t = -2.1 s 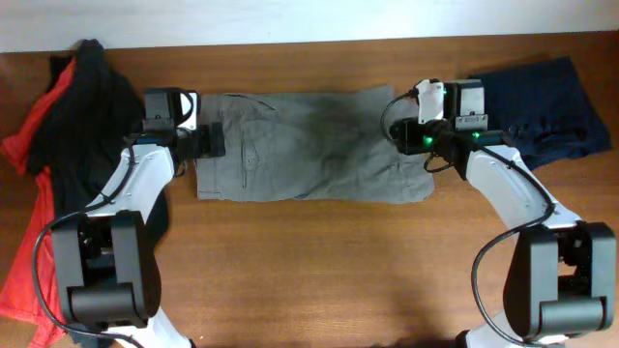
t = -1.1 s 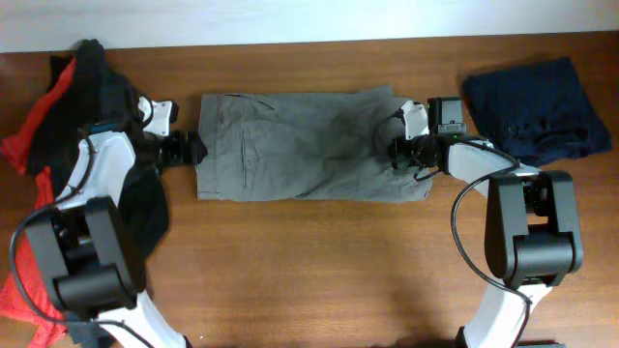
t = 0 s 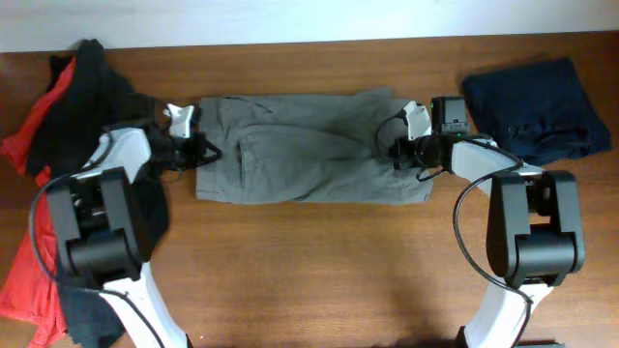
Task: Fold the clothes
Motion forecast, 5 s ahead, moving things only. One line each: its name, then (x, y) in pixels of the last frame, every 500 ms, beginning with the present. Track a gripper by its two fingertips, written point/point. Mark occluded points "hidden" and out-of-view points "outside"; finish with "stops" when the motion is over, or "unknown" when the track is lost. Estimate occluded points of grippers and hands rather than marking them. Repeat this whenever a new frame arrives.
grey shorts: (312, 149) (292, 148) (277, 145) (277, 144) (286, 140) (308, 137) (329, 143) (332, 143) (329, 142) (323, 143) (321, 138)
robot's left gripper: (215, 152)/(215, 151) (190, 140)/(191, 139) (180, 126)/(181, 126) (191, 125)/(192, 124) (203, 105)/(205, 105) (288, 98)/(290, 99) (342, 121)/(343, 122) (341, 114)/(358, 126) (312, 78)/(350, 100) (239, 58)/(283, 72) (236, 57)/(280, 71)
robot's right gripper: (391, 152)/(391, 152) (382, 145)/(393, 143) (388, 144)/(389, 144) (382, 139)/(382, 139) (375, 151)/(375, 151) (374, 150)/(374, 150) (373, 150)/(374, 150) (397, 129)/(398, 129) (403, 119)/(423, 122) (371, 145)/(397, 150) (350, 150)/(351, 150)

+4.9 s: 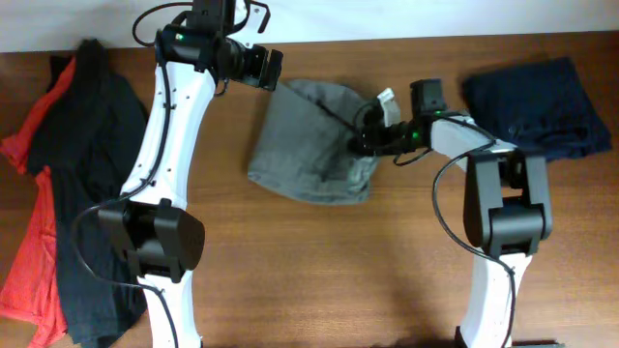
grey shorts: (316, 143) (340, 118) (404, 50) (495, 70) (527, 78) (530, 99) (533, 104) (535, 104) (536, 105) stops
robot's right gripper: (348, 146)/(359, 146) (383, 108)/(384, 109) (446, 29)/(447, 29) (541, 56)/(541, 58) (571, 64)/(572, 65) (556, 111)/(577, 143) (591, 108)/outside (580, 89)/(580, 89) (592, 124)/(592, 125) (598, 145)/(598, 146) (604, 71)/outside

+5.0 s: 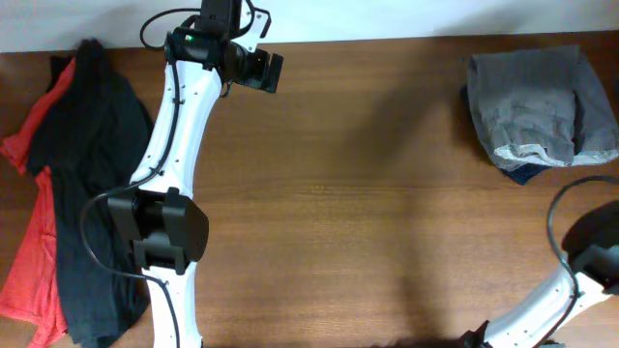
robot's right gripper: (604, 71)/outside (519, 93)/(558, 99) (511, 105)/(550, 113) (558, 14)/(617, 17) (411, 26)/(452, 9) (404, 12)/outside (438, 115)/(502, 93) (422, 213)/(474, 197) (415, 221)/(464, 205) stops

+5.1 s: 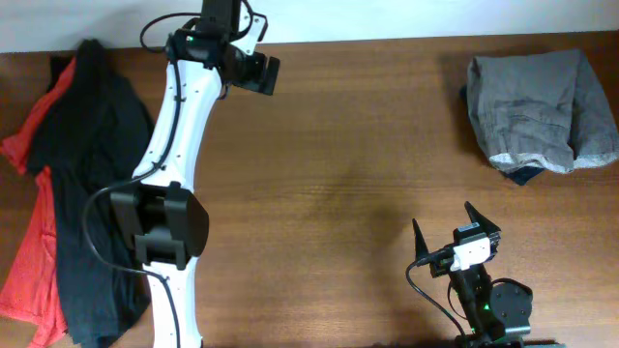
robot's left gripper: (231, 65)/(274, 77) (212, 31)/(262, 50) (201, 67)/(252, 87) (181, 159)/(233, 174) (171, 197)/(226, 209) (165, 209)/(219, 219) (162, 217)/(216, 226) stops

